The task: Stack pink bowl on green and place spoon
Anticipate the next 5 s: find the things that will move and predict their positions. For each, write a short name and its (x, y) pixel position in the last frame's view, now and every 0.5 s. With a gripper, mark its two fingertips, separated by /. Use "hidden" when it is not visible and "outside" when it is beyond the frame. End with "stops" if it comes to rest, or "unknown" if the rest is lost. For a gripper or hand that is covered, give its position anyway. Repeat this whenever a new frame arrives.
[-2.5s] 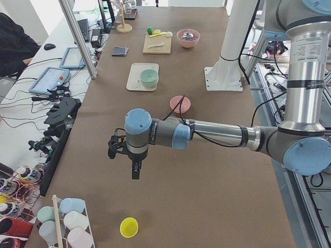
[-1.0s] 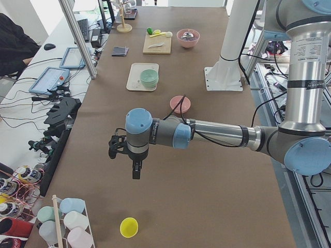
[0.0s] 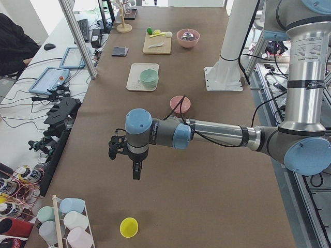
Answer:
small pink bowl: (180, 104) (180, 104) (180, 104) (180, 104) (180, 104) (180, 104) (180, 104) (180, 104) (180, 103) (173, 98) (165, 91)
robot's left gripper: (137, 176)/(139, 158) (137, 176)/(139, 157) (129, 158)/(133, 141) (130, 118)/(132, 102) (158, 100)/(157, 87) (174, 108)/(173, 97) (178, 115)/(177, 104) (180, 114)/(179, 105) (180, 112)/(180, 110) (178, 103)/(178, 102) (170, 96)/(169, 96)
robot's right gripper: (156, 6)/(156, 2) (156, 6)/(156, 2) (156, 6)/(156, 2) (156, 6)/(156, 2) (156, 6)/(157, 3) (157, 6)/(157, 3) (156, 7)/(157, 3) (156, 8)/(157, 4) (156, 8)/(157, 5) (152, 8)/(152, 4) (150, 22)/(149, 18)

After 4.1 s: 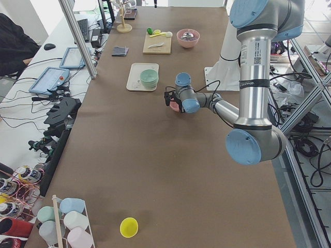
small pink bowl: (179, 103) (171, 96) (163, 89) (155, 83) (154, 82) (153, 82) (150, 79) (146, 73) (142, 68) (145, 70) (147, 71)
white spoon: (156, 45) (156, 45) (156, 45) (156, 45) (156, 45) (156, 45) (155, 44) (152, 40) (149, 37) (148, 35) (146, 33)
robot's left gripper: (180, 110)/(180, 110) (176, 101)/(175, 100) (167, 95)/(167, 94) (160, 91)/(160, 90) (158, 90)/(158, 89) (158, 90)/(158, 89) (158, 89)/(158, 89) (154, 83)/(154, 82) (146, 75)/(146, 74) (147, 76)/(147, 75) (152, 78)/(151, 78)
robot's right gripper: (156, 8)/(156, 5) (151, 9)/(151, 5) (150, 27)/(148, 23) (152, 42)/(149, 37) (153, 46)/(151, 42) (154, 48)/(153, 45) (155, 49)/(154, 47) (152, 46)/(152, 45) (146, 40)/(146, 39) (143, 35)/(143, 34) (142, 34)/(142, 34)

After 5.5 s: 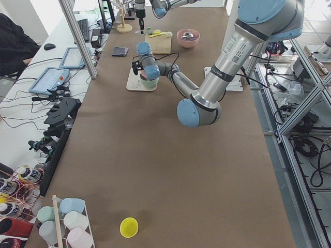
white spoon: (144, 32) (144, 32) (143, 32) (142, 32) (143, 45) (144, 58) (144, 68) (145, 73) stops
robot's left gripper: (152, 79)/(152, 78) (151, 79)/(151, 79) (150, 80)/(150, 79) (146, 81)/(144, 71) (129, 96)/(127, 83) (126, 114)/(125, 100) (126, 117)/(125, 102) (125, 116)/(125, 101) (114, 123)/(116, 108) (105, 144)/(112, 127) (115, 162)/(121, 144)
robot's right gripper: (142, 34)/(142, 34) (142, 34)/(142, 34) (142, 34)/(142, 34) (140, 34)/(140, 34) (139, 45)/(140, 44) (141, 63)/(142, 62) (142, 69)/(142, 68) (141, 70)/(143, 68) (144, 62)/(146, 57) (149, 36)/(149, 30) (155, 9)/(153, 4)

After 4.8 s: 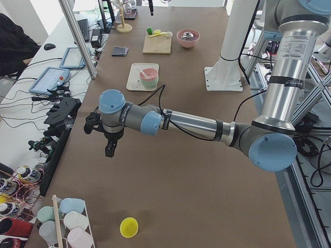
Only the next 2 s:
robot's left gripper: (112, 155)/(118, 138) (118, 175)/(123, 157) (129, 181)/(132, 163) (136, 181)/(139, 163) (138, 180)/(141, 162)
robot's right gripper: (152, 16)/(151, 11) (158, 5)/(156, 1) (160, 5)/(159, 1) stops

